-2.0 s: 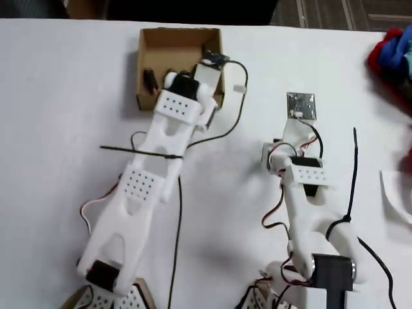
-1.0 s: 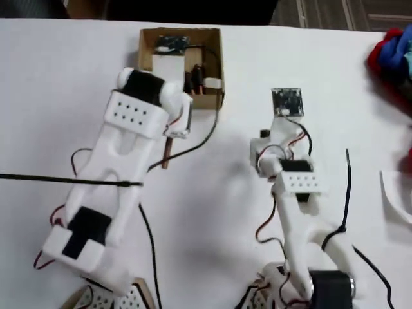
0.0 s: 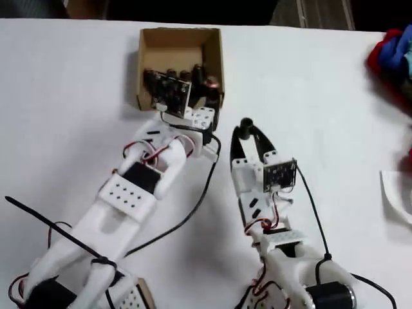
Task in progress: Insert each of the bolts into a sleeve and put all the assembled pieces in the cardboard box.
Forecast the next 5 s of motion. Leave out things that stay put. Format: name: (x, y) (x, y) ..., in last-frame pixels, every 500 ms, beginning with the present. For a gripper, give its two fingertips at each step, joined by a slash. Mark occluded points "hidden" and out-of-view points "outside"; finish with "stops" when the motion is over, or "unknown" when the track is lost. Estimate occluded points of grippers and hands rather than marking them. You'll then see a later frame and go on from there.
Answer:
copper bolt: (211, 87) (226, 84) (242, 82) (255, 85) (255, 87) (253, 91) (248, 104) (242, 117) (242, 123) stops
left gripper: (215, 87)/(207, 83) (231, 85)/(222, 81) (246, 83)/(237, 79) (260, 87)/(251, 83) (260, 88)/(251, 84) (258, 93)/(249, 89) (252, 106)/(243, 102) (246, 119)/(237, 115) (246, 120)/(228, 112) (227, 101)/(197, 93) (164, 92)/(127, 89)

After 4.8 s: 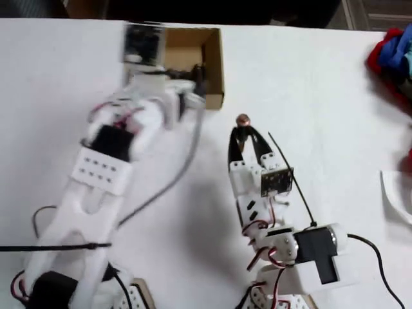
copper bolt: (242, 130) (241, 117) (215, 79) (193, 57) (174, 60) (163, 63) (164, 67) (164, 70) (163, 74) (161, 78) (160, 81)
black sleeve: (242, 132) (241, 119) (215, 79) (193, 56) (174, 59) (163, 62) (164, 65) (164, 69) (163, 73) (161, 77) (160, 80)
left gripper: (196, 76)/(160, 70) (115, 116)/(77, 117) (105, 130)/(70, 132) (99, 140)/(66, 143) (101, 147)/(69, 150) (102, 151)/(71, 154) (102, 151)/(71, 154) (102, 151)/(71, 154) (100, 146)/(68, 149) (98, 140)/(65, 144) (92, 124)/(57, 127)
right gripper: (235, 129)/(249, 127) (234, 118)/(247, 117) (210, 80)/(221, 78) (187, 58)/(198, 56) (169, 60)/(180, 58) (158, 63)/(169, 61) (158, 67)/(169, 66) (159, 71)/(170, 70) (172, 69)/(184, 67) (185, 66)/(198, 64) (209, 60)/(223, 58)

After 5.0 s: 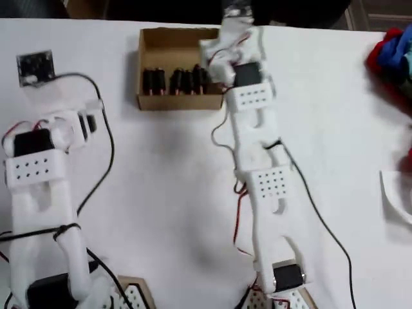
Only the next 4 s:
left gripper: (92, 124)/(57, 127) (116, 132)/(79, 131) (111, 151)/(77, 152) (126, 184)/(111, 184) (132, 211)/(117, 210) (132, 211)/(117, 210) (132, 211)/(117, 210) (137, 212)/(121, 210) (144, 213)/(128, 211)
right gripper: (209, 60)/(223, 58) (285, 55)/(301, 56) (327, 129)/(344, 135) (289, 196)/(303, 200) (278, 219)/(290, 221) (275, 221)/(287, 222) (267, 218)/(279, 217) (263, 216)/(274, 214) (263, 216)/(274, 214)

